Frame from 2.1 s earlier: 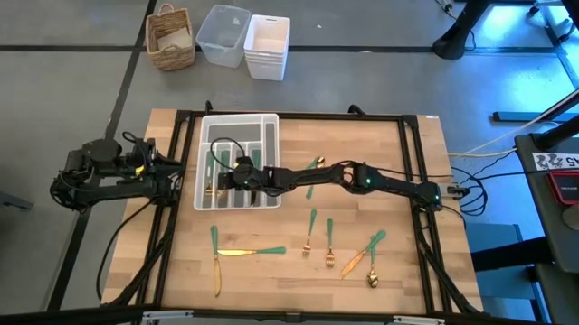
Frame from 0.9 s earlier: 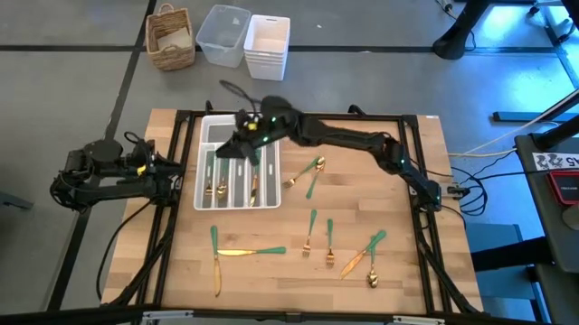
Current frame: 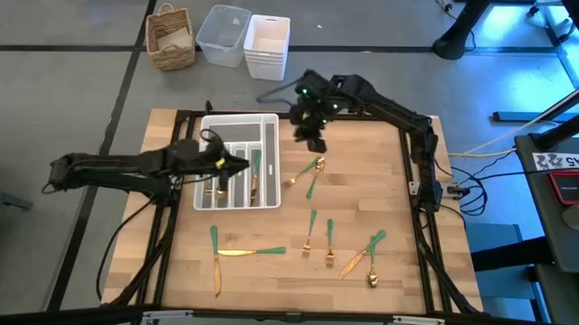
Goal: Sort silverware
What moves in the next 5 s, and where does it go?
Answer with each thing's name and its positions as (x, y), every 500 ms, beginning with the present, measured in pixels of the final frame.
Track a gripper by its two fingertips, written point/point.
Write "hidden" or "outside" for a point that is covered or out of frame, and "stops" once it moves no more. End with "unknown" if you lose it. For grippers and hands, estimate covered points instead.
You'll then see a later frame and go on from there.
gold spoon with green handle: (315, 177) (315, 177) (315, 177) (315, 177) (315, 177) (314, 177) (312, 178) (314, 181) (304, 186) (272, 189) (254, 184)
robot's left gripper: (250, 163)/(250, 165) (260, 165)/(261, 167) (260, 165)/(261, 167) (260, 165)/(261, 167) (260, 165)/(261, 167) (260, 165)/(261, 167) (260, 165)/(261, 167) (251, 157)/(251, 160) (225, 151)/(225, 154) (218, 157)/(217, 159) (214, 156)/(214, 159)
robot's right gripper: (297, 143)/(296, 138) (318, 159)/(316, 155) (314, 171)/(311, 167) (318, 174)/(315, 171) (319, 177)/(316, 174) (320, 181)/(318, 178) (320, 181)/(319, 180) (320, 181)/(320, 181) (309, 191)/(309, 191) (264, 187)/(264, 187) (232, 169)/(232, 169)

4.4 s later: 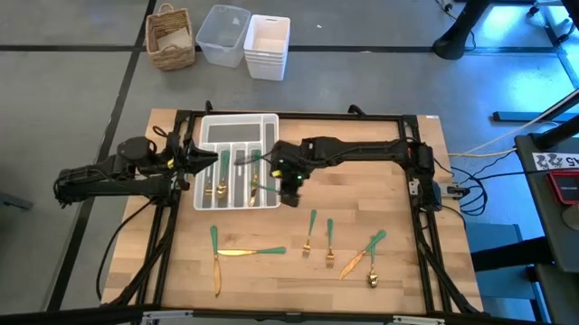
gold spoon with green handle: (275, 190) (258, 185) (240, 180) (223, 175) stops
robot's right gripper: (278, 193)/(278, 192) (230, 171)/(230, 171) (225, 167)/(226, 167) (217, 169)/(218, 169) (223, 169)/(223, 169) (225, 169)/(225, 169) (227, 168)/(227, 168) (223, 172)/(223, 172) (220, 171)/(220, 171) (221, 172)/(221, 172) (224, 174)/(224, 174)

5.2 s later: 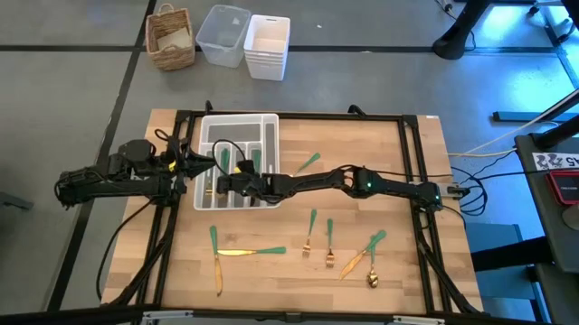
robot's left gripper: (215, 161)/(215, 164) (215, 162)/(215, 165) (215, 162)/(215, 165) (215, 162)/(215, 164) (214, 158)/(214, 161) (231, 147)/(232, 149) (280, 149)/(282, 151) (308, 151)/(310, 153) (301, 162)/(303, 165) (306, 156)/(307, 158) (304, 160)/(308, 166)
robot's right gripper: (225, 175)/(225, 175) (224, 174)/(227, 174) (223, 173)/(227, 173) (214, 163)/(217, 162) (232, 150)/(236, 149) (280, 128)/(284, 125) (340, 105)/(344, 101) (383, 110)/(388, 105) (379, 136)/(383, 132) (383, 142)/(386, 139) (389, 139)/(392, 135)

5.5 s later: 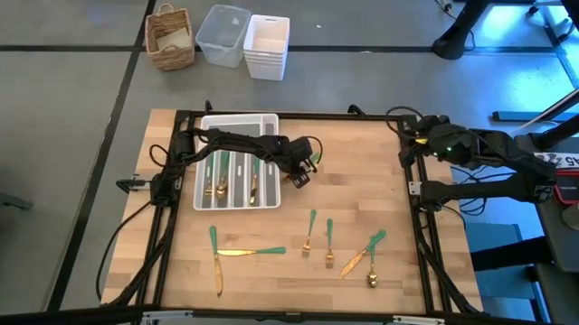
gold fork with green handle: (300, 169) (300, 169) (304, 173) (309, 155) (291, 132) (242, 143) (204, 156) (211, 174) (209, 174) stops
robot's left gripper: (297, 167)/(301, 173) (294, 169)/(296, 174) (298, 175)/(299, 176) (305, 160)/(305, 160) (283, 141)/(284, 141) (233, 142)/(234, 142) (201, 166)/(201, 166) (209, 183)/(210, 183) (208, 182)/(209, 182) (206, 184)/(208, 184) (205, 189)/(207, 189)
robot's right gripper: (397, 135)/(401, 132) (398, 134)/(402, 131) (398, 134)/(402, 131) (398, 134)/(402, 131) (376, 137)/(380, 133) (349, 158)/(352, 154) stops

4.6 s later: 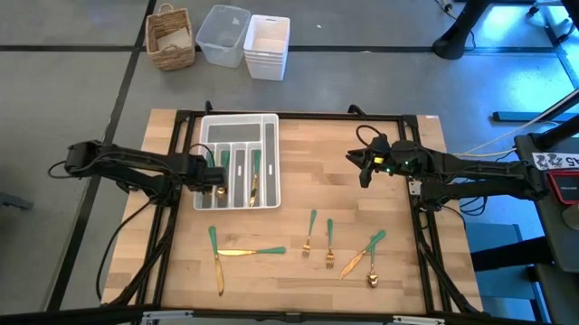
robot's left gripper: (206, 185)/(207, 185) (206, 187)/(207, 187) (216, 183)/(217, 183) (229, 213)/(230, 213) (218, 255)/(220, 255) (216, 260)/(218, 261) (214, 260)/(220, 261) stops
robot's right gripper: (346, 156)/(348, 152) (346, 156)/(348, 153) (344, 166)/(345, 162) (344, 166)/(345, 162) (343, 166)/(345, 162) (343, 170)/(344, 166) (350, 170)/(350, 165) stops

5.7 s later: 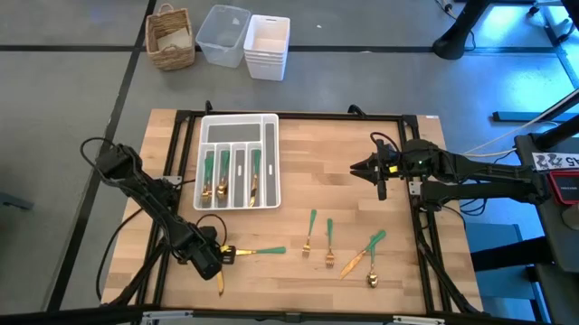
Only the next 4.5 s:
gold knife with green handle: (216, 261) (215, 261) (215, 261) (212, 261) (209, 262) (212, 262) (225, 263) (238, 264) (261, 227) (259, 182)
robot's left gripper: (214, 263)/(221, 263) (215, 258)/(221, 258) (212, 251)/(218, 251) (205, 251)/(212, 252) (205, 252)/(210, 252) (207, 252)/(208, 252) (214, 253)/(215, 253) (241, 255)/(242, 255) (262, 219)/(263, 218) (258, 174)/(259, 174)

